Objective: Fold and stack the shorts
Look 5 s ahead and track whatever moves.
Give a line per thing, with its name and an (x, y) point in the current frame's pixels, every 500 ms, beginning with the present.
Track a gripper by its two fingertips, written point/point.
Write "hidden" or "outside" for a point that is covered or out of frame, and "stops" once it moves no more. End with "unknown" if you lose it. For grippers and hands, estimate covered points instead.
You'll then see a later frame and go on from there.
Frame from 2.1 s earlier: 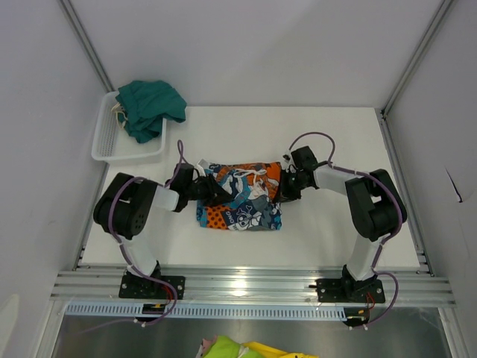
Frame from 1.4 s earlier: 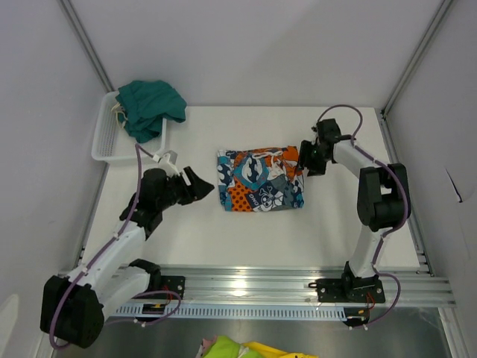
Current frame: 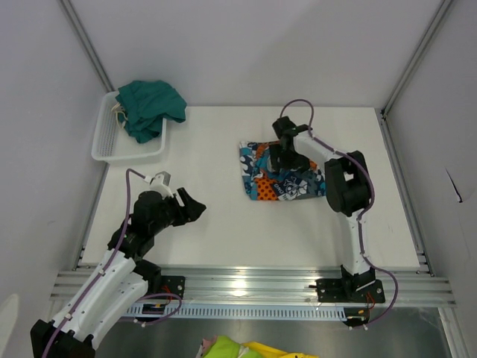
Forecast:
colourful patterned shorts: (282, 170) (310, 166) (337, 162) (349, 160) stops
teal drawstring shorts: (148, 108) (148, 108) (148, 108) (148, 108) (148, 108) (148, 108) (148, 108) (147, 106) (145, 102) (174, 137) (205, 200)
robot's left gripper: (189, 210)/(204, 206) (190, 210)/(205, 207) (189, 207)/(205, 204) (181, 199)/(202, 194) (152, 147)/(166, 128) (136, 130)/(141, 107) (146, 131)/(146, 114) (134, 99)/(134, 99) (132, 76)/(132, 76) (161, 36)/(161, 36) (147, 103)/(147, 103)
robot's right gripper: (280, 175)/(301, 173) (344, 166)/(366, 171) (341, 135)/(367, 144) (294, 180)/(318, 179) (287, 186)/(311, 184) (290, 185)/(313, 184) (294, 181)/(317, 182) stops

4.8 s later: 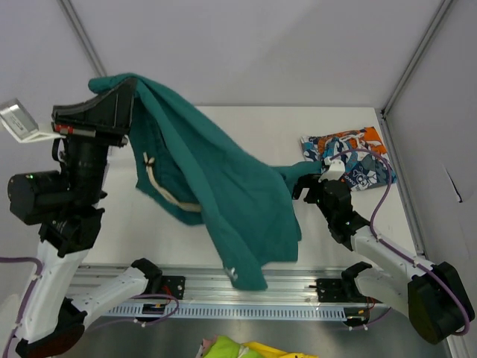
teal drawstring shorts: (212, 183) (194, 217) (187, 206) (186, 208) (185, 208) (185, 208) (185, 208) (184, 209) (187, 211) (200, 209) (207, 207)
robot's left gripper: (134, 73)/(134, 73) (151, 140)/(151, 140) (150, 145)/(150, 145) (146, 145)/(146, 145) (142, 145)/(142, 145) (142, 144)/(142, 144) (142, 144)/(142, 144) (141, 144)/(141, 144) (139, 140)/(139, 140) (122, 142)/(122, 142) (87, 117)/(87, 117)
robot's right gripper: (292, 181)/(315, 182) (287, 184)/(309, 183) (233, 230)/(246, 213) (200, 259)/(216, 242) (177, 266)/(194, 248) (175, 263)/(190, 249) (174, 264)/(187, 253) (192, 259)/(192, 259) (255, 192)/(255, 192) (285, 181)/(285, 181) (320, 147)/(320, 147)

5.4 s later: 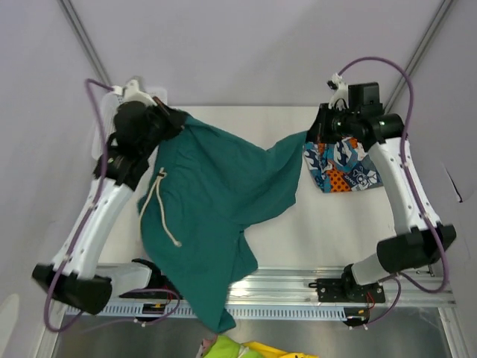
teal drawstring shorts: (213, 205) (221, 191) (229, 177) (231, 174) (231, 174) (231, 174) (231, 174) (231, 174) (232, 175) (235, 177) (235, 177)
robot's left gripper: (185, 113)/(185, 113) (214, 119)/(214, 119) (196, 114)/(208, 99) (182, 129)/(199, 115) (181, 182)/(199, 171) (186, 193)/(202, 182) (185, 191)/(200, 179) stops
robot's right gripper: (304, 138)/(304, 138) (302, 132)/(302, 132) (317, 115)/(330, 128) (270, 172)/(284, 176) (266, 220)/(282, 222) (264, 216)/(279, 225) (266, 210)/(271, 216) (267, 202)/(271, 206) (271, 198)/(271, 198) (292, 196)/(294, 198) (284, 207)/(297, 212)

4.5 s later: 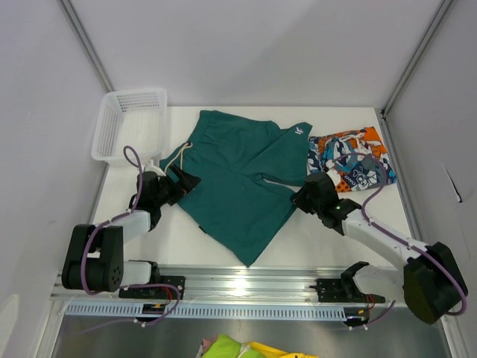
teal drawstring shorts: (235, 177) (235, 177) (235, 177) (235, 177) (236, 179) (237, 181) (237, 181) (237, 181) (238, 181) (240, 182) (242, 185)
robot's left gripper: (185, 190)/(199, 179) (183, 189)/(197, 178) (166, 189)/(181, 175) (158, 191)/(173, 176) (158, 192)/(173, 177) (159, 195)/(174, 179) (159, 195)/(174, 179) (158, 195)/(174, 179) (159, 195)/(174, 180) (165, 205)/(179, 189) (167, 197)/(177, 181)
robot's right gripper: (292, 196)/(294, 198) (283, 207)/(297, 212) (243, 244)/(254, 238) (237, 254)/(241, 251) (242, 254)/(242, 254) (249, 263)/(259, 254) (250, 274)/(262, 260) (249, 269)/(261, 255) (253, 263)/(253, 263) (268, 257)/(268, 257) (272, 261)/(272, 261)

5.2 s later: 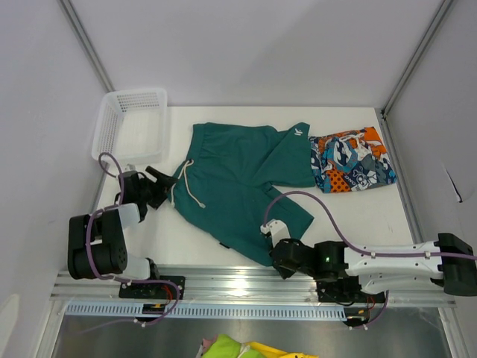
teal drawstring shorts: (243, 186) (243, 188) (244, 196) (232, 198) (224, 196) (230, 188) (227, 176) (226, 175) (227, 187) (228, 197) (224, 194)
robot's left gripper: (167, 195)/(176, 179) (167, 194)/(170, 188) (169, 195)/(169, 195) (146, 210)/(146, 210) (138, 209)/(138, 209) (138, 190)/(138, 190) (136, 167)/(136, 167) (138, 157)/(138, 157) (132, 173)/(132, 173) (135, 185)/(135, 185) (134, 170)/(134, 170)
robot's right gripper: (274, 265)/(274, 265) (277, 266)/(277, 266) (278, 280)/(278, 280) (276, 280)/(276, 280) (288, 238)/(288, 238) (298, 187)/(298, 187) (292, 149)/(292, 149) (287, 150)/(287, 150) (288, 190)/(288, 190) (298, 204)/(298, 204) (295, 175)/(295, 175)

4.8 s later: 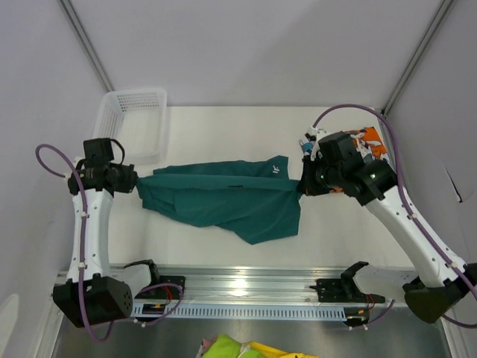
teal drawstring shorts: (227, 197) (222, 192) (221, 188) (225, 187) (232, 189) (236, 189) (236, 189) (236, 189) (240, 189) (245, 188) (247, 188)
robot's left gripper: (135, 179)/(135, 179) (137, 166)/(137, 166) (140, 156)/(140, 156) (143, 160)/(148, 136) (143, 150)/(151, 125) (153, 179)/(169, 160) (152, 189)/(169, 172) (161, 202)/(177, 185) (171, 208)/(186, 193) (183, 212)/(198, 198) (179, 209)/(191, 193)
robot's right gripper: (300, 188)/(300, 188) (290, 168)/(290, 168) (285, 157)/(285, 157) (287, 160)/(288, 160) (299, 165)/(301, 166) (298, 168)/(320, 174) (285, 180)/(293, 182) (224, 192)/(224, 192) (231, 214)/(231, 214) (238, 207)/(239, 207) (207, 181)/(209, 182)

